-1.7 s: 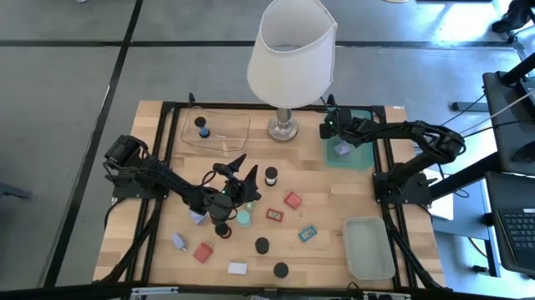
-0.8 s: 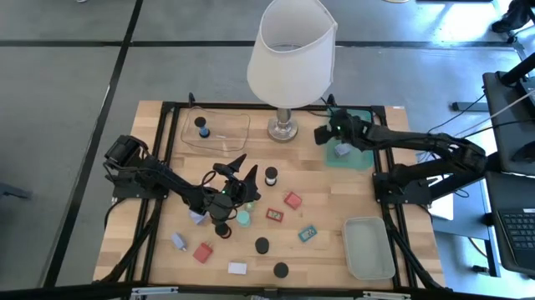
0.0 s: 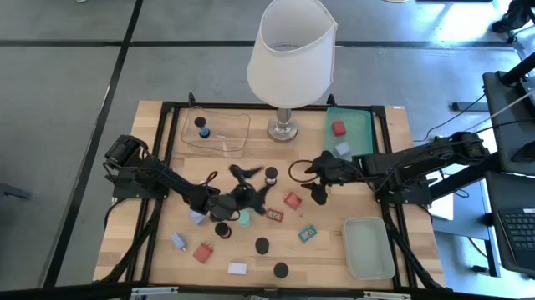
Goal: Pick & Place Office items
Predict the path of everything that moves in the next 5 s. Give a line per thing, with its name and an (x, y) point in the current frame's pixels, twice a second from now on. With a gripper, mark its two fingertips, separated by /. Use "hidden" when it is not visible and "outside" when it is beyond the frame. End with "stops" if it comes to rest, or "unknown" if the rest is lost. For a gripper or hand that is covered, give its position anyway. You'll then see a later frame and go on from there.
red block: (293, 200) (293, 200) (293, 200) (293, 200) (293, 200) (296, 195) (312, 172) (329, 149) (339, 134) (340, 130) (339, 127)
robot's left gripper: (266, 169)/(274, 183) (258, 169)/(262, 187) (243, 167)/(248, 183) stops
robot's right gripper: (301, 185)/(305, 172) (297, 184)/(299, 171) (292, 194)/(294, 180) (292, 206)/(294, 187) (290, 209)/(294, 190) (290, 207)/(294, 194) (292, 191)/(296, 182) (320, 155)/(328, 147) (341, 138)/(351, 133) (347, 132)/(358, 130) (339, 128)/(350, 126)

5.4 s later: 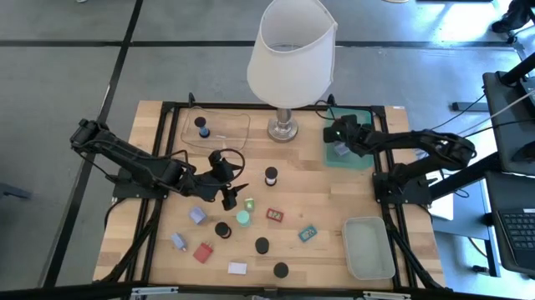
robot's left gripper: (243, 168)/(249, 184) (243, 168)/(249, 183) (243, 168)/(249, 183) (243, 168)/(249, 183) (243, 168)/(249, 183) (243, 168)/(249, 183) (243, 168)/(249, 183) (246, 168)/(252, 183) (261, 167)/(266, 183) (271, 163)/(277, 178) (270, 161)/(276, 176)
robot's right gripper: (337, 127)/(347, 126) (333, 125)/(344, 123) (331, 124)/(346, 122) (317, 127)/(330, 122) (304, 141)/(312, 130) (303, 139)/(312, 129) (303, 139)/(312, 128) (303, 139)/(312, 128) (303, 139)/(312, 128) (305, 137)/(315, 127) (311, 132)/(323, 126)

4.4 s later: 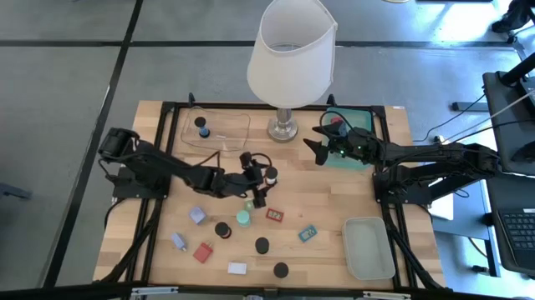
white bottle with black cap: (271, 176) (271, 176) (271, 176) (271, 176) (271, 176) (271, 176) (271, 176) (271, 176) (270, 175) (266, 164) (239, 143)
robot's left gripper: (272, 166)/(277, 181) (270, 161)/(276, 176) (272, 165)/(277, 180) (273, 169)/(277, 184) (274, 164)/(280, 180) (270, 160)/(279, 176) (265, 162)/(274, 177) (269, 163)/(277, 179) (271, 164)/(278, 177) (274, 163)/(278, 173) (235, 125)/(246, 132)

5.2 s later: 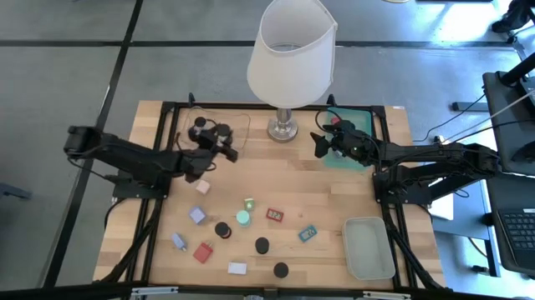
white bottle with black cap: (223, 134) (209, 136) (196, 138) (194, 140) (194, 141) (194, 140) (201, 140) (208, 141) stops
robot's left gripper: (221, 125)/(231, 130) (193, 129)/(204, 131) (191, 129)/(202, 131) (190, 131)/(201, 133) (191, 133)/(201, 135) (189, 132)/(201, 133) (190, 131)/(202, 134) (197, 127)/(210, 130) (239, 158)/(244, 169) (247, 189)/(248, 204) (256, 197)/(258, 214)

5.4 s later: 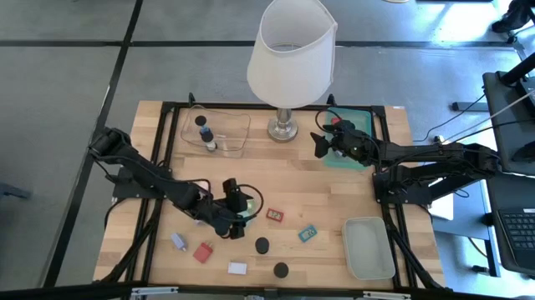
bottle with mint cap: (243, 218) (243, 218) (243, 218) (243, 218) (243, 218) (243, 215) (225, 190) (205, 161) (190, 139) (192, 136) (190, 131)
robot's left gripper: (253, 199)/(256, 215) (253, 196)/(257, 213) (250, 202)/(252, 224) (246, 206)/(248, 229) (243, 205)/(247, 225) (244, 208)/(247, 218) (236, 169)/(242, 179) (190, 129)/(200, 135) (184, 133)/(194, 137) (190, 131)/(200, 136) (181, 121)/(191, 124)

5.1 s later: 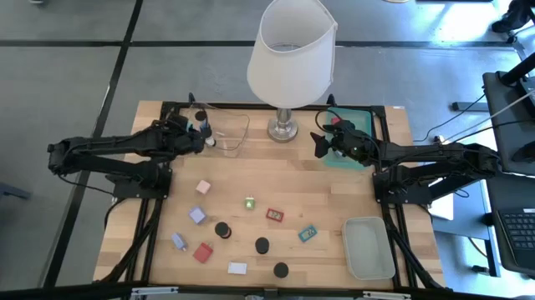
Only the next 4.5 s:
robot's left gripper: (181, 121)/(192, 124) (187, 122)/(197, 125) (189, 124)/(198, 127) (191, 126)/(200, 128) (192, 127)/(201, 130) (192, 127)/(202, 130) (189, 120)/(201, 125) (220, 133)/(227, 141) (254, 179)/(253, 195) (262, 197)/(261, 214)

